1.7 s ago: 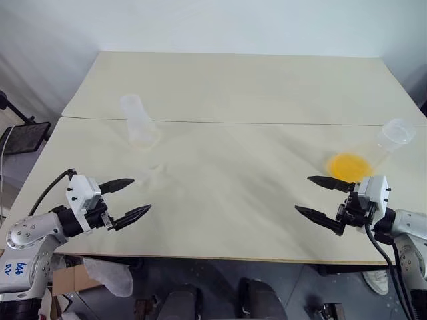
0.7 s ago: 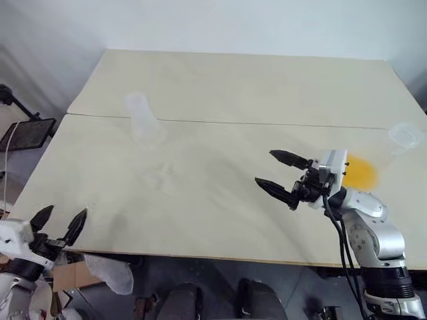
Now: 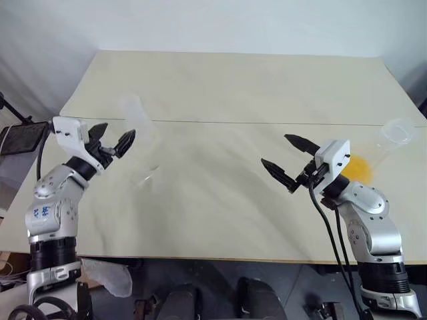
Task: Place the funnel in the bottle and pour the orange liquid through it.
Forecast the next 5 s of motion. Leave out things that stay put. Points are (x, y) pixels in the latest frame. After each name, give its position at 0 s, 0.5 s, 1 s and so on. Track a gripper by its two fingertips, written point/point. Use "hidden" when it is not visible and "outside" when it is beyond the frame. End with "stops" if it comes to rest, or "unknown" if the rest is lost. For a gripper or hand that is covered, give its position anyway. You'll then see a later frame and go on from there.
translucent plastic conical flask: (139, 123) (142, 123) (144, 123) (179, 120) (219, 141) (251, 157) stops
left gripper: (107, 123)/(135, 129) (115, 114)/(144, 118) (124, 106)/(152, 107) (164, 99)/(190, 106) (217, 121)/(234, 134) (256, 136)/(266, 157) (222, 118)/(234, 146) (143, 126)/(163, 152) (83, 173)/(111, 190) (129, 166)/(153, 181) (168, 159)/(189, 173)
right gripper: (284, 135)/(261, 159) (283, 138)/(260, 160) (283, 140)/(259, 161) (297, 146)/(271, 168) (316, 164)/(288, 186) (329, 175)/(300, 198) (311, 166)/(288, 190) (284, 168)/(270, 197) (267, 174)/(259, 209) (274, 178)/(264, 211) (279, 182)/(267, 214)

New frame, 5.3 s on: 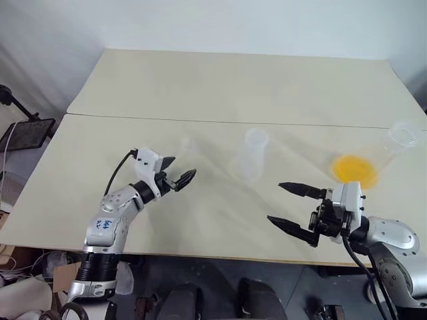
small clear funnel: (155, 175) (155, 175) (155, 175) (163, 173) (167, 173) (185, 163) (223, 138) (248, 124) (245, 118) (248, 131) (253, 135)
left gripper: (175, 157)/(196, 169) (159, 165)/(179, 180) (131, 159)/(153, 177) (161, 159)/(180, 175) (167, 161)/(182, 172) (183, 158)/(190, 162) (220, 135)/(224, 138) (243, 122)/(246, 125) (240, 117)/(244, 120) (242, 129)/(244, 133) (251, 130)/(254, 133)
right gripper: (278, 185)/(267, 216) (279, 184)/(268, 215) (280, 185)/(268, 215) (280, 182)/(267, 212) (280, 183)/(267, 214) (284, 184)/(270, 214) (298, 182)/(279, 210) (305, 183)/(284, 209) (304, 183)/(282, 208) (300, 183)/(277, 208) (299, 182)/(275, 207)

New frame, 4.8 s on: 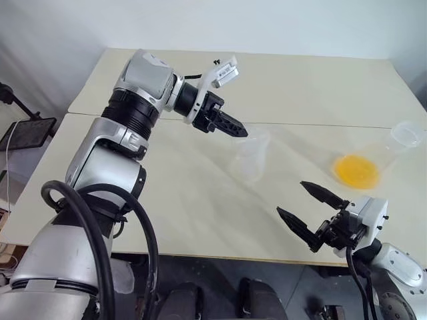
small clear funnel: (250, 135) (256, 135) (260, 133) stops
large clear plastic bottle: (372, 155) (372, 155) (372, 155) (372, 155) (372, 155) (372, 155) (372, 155) (372, 155) (354, 145) (324, 133) (305, 119)
left gripper: (246, 132)/(248, 135) (259, 127)/(262, 130) (262, 113)/(268, 119) (204, 112)/(213, 135) (182, 148)/(194, 175) (190, 153)/(202, 181) (191, 155)/(203, 184) (193, 154)/(205, 183) (192, 152)/(205, 182) stops
right gripper: (300, 182)/(276, 207) (297, 182)/(273, 207) (297, 182)/(273, 207) (324, 179)/(295, 199) (414, 203)/(370, 209) (425, 183)/(393, 182) (420, 158)/(385, 155) (407, 143)/(374, 137) (383, 127)/(350, 124) (345, 109)/(313, 115) (300, 95)/(276, 119)

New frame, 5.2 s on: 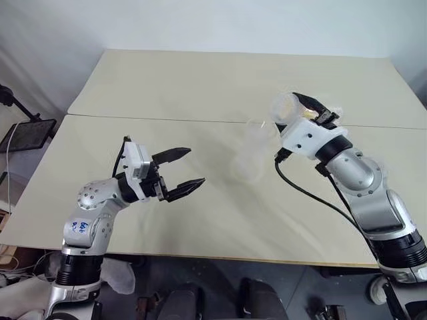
large clear plastic bottle: (308, 115) (309, 101) (313, 94) (313, 91) (314, 89) (316, 86) (318, 81) (318, 77) (317, 75) stops
right gripper: (292, 93)/(273, 121) (281, 93)/(270, 125) (280, 94)/(272, 125) (277, 96)/(272, 126) (276, 97)/(272, 127) (278, 95)/(274, 125) (278, 93)/(275, 122) (278, 91)/(275, 120) (276, 89)/(274, 119) stops

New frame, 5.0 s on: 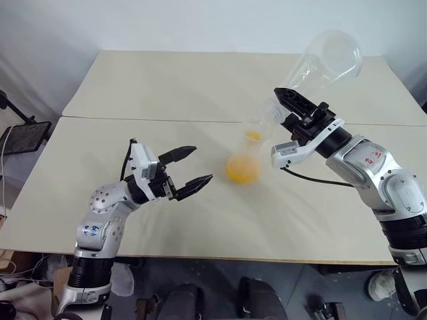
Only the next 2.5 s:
large clear plastic bottle: (316, 73) (327, 89) (387, 134) (386, 151) (391, 157) (393, 159)
left gripper: (197, 147)/(213, 175) (197, 147)/(213, 175) (197, 147)/(213, 175) (200, 145)/(215, 174) (194, 148)/(208, 175) (173, 161)/(187, 187)
right gripper: (274, 89)/(274, 119) (314, 61)/(288, 92) (419, 110)/(390, 108) (414, 128)/(383, 124) (423, 139)/(410, 133) (379, 169)/(366, 187)

